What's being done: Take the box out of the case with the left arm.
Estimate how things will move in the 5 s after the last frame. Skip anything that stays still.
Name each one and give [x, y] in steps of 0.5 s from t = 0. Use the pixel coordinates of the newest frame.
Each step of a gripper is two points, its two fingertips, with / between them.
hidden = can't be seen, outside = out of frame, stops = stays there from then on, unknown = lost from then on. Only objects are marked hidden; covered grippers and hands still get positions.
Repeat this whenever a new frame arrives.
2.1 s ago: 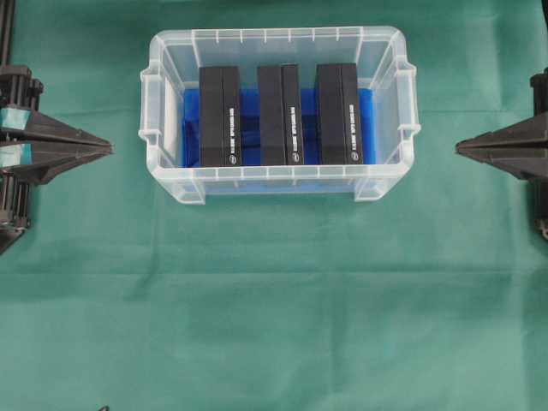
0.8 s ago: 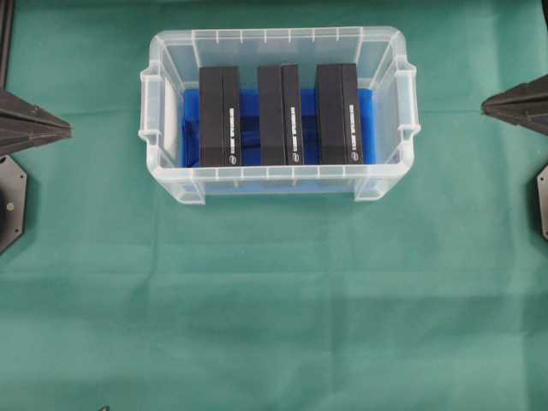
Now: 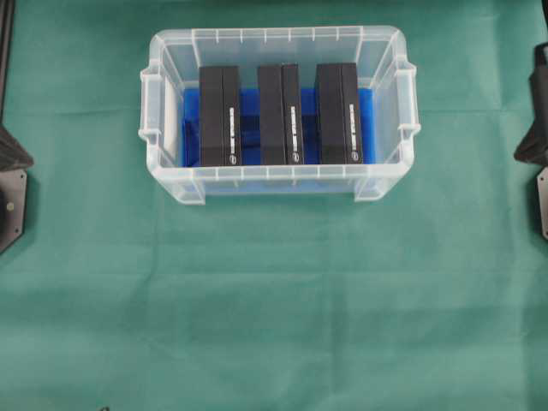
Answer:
left gripper: [33, 165]/[33, 160] [27, 168]/[28, 163] [23, 168]/[28, 163] [15, 150]/[24, 148] [6, 112]/[20, 115] [0, 90]/[16, 97] [0, 92]/[14, 99] [0, 97]/[24, 103] [0, 101]/[33, 106] [12, 98]/[58, 103] [83, 86]/[141, 90]
right gripper: [515, 153]/[515, 158] [519, 154]/[520, 159] [519, 152]/[521, 157] [519, 148]/[521, 153] [519, 146]/[521, 151] [520, 145]/[522, 150] [523, 144]/[525, 149] stops

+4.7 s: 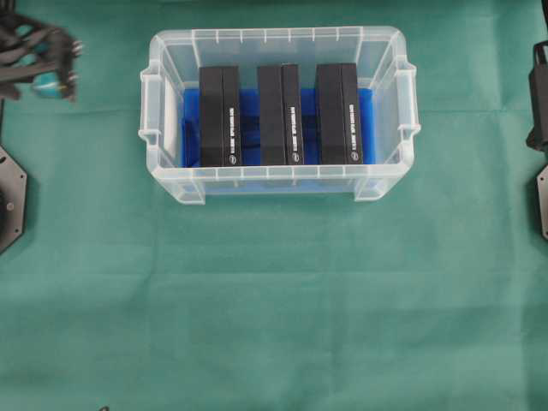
left gripper: [19, 97]/[73, 101] [122, 80]/[183, 84] [208, 88]/[270, 94] [251, 84]/[310, 90] [254, 85]/[313, 91] [257, 85]/[316, 91] [259, 86]/[317, 92] [256, 91]/[313, 98] [254, 103]/[309, 111] [254, 115]/[306, 122] [255, 121]/[305, 126]

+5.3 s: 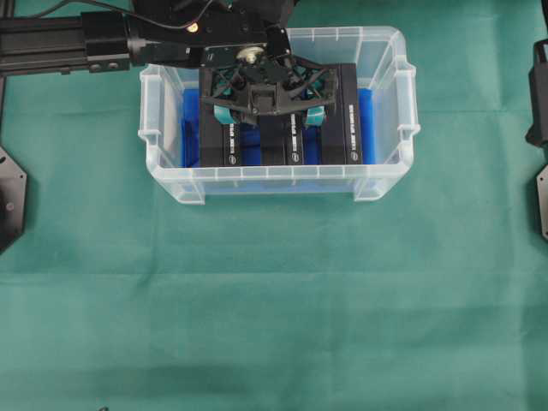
black rectangular box: [280, 121] [280, 121] [280, 121] [273, 121] [273, 121] [274, 110] [273, 87] [268, 69] [266, 70] stops
left gripper: [255, 125]/[306, 128] [252, 128]/[301, 131] [257, 133]/[302, 134] [252, 134]/[295, 133] [252, 133]/[295, 131] [252, 120]/[298, 119] [247, 92]/[300, 91] [238, 68]/[297, 66] [236, 69]/[295, 67] stops

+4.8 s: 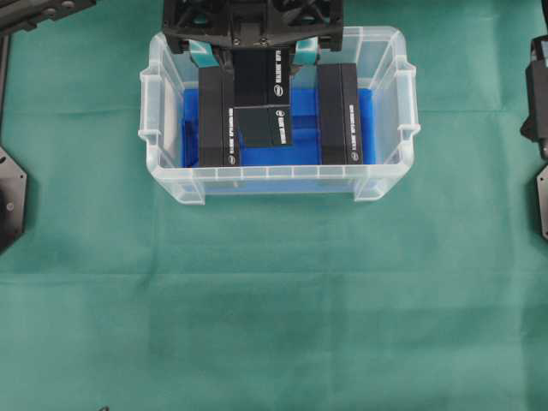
black rectangular box: [262, 70] [262, 70] [263, 78] [266, 152] [268, 235] [267, 250] [257, 254] [253, 263] [256, 270] [257, 272] [259, 276]
left gripper: [232, 69]/[291, 68] [232, 69]/[291, 68] [233, 78]/[292, 76] [236, 160]/[295, 159] [237, 249]/[297, 247] [236, 266]/[296, 264] [229, 270]/[283, 268] [229, 277]/[277, 274] [232, 281]/[278, 278] [232, 282]/[279, 279] [229, 282]/[284, 281]

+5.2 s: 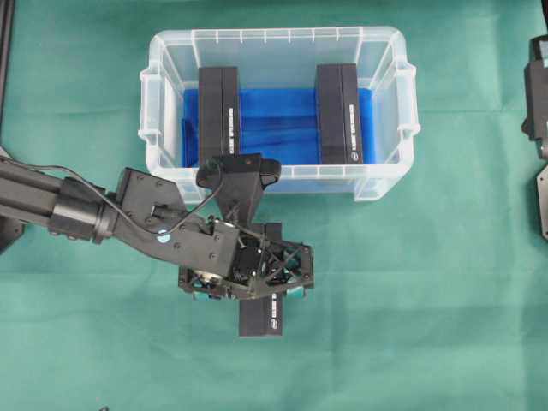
left gripper: [227, 283]/[287, 282] [242, 283]/[299, 281] [224, 273]/[288, 271] [186, 268]/[249, 265] [74, 255]/[136, 255] [36, 224]/[97, 227] [51, 154]/[105, 157] [60, 112]/[112, 115] [56, 107]/[110, 110] [73, 105]/[127, 106] [139, 94]/[197, 96]

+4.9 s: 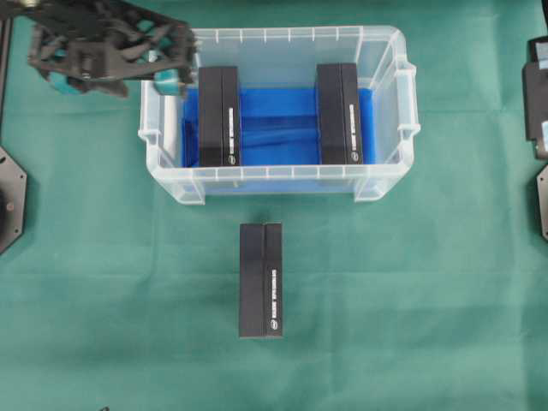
left gripper: [127, 95]/[183, 97] [189, 87]/[249, 94] [190, 87]/[249, 94] [189, 88]/[248, 96] [187, 92]/[245, 101] [184, 102]/[242, 111] [184, 114]/[238, 121] [189, 126]/[238, 131] [192, 128]/[240, 132] [194, 130]/[241, 134] [196, 132]/[241, 135]

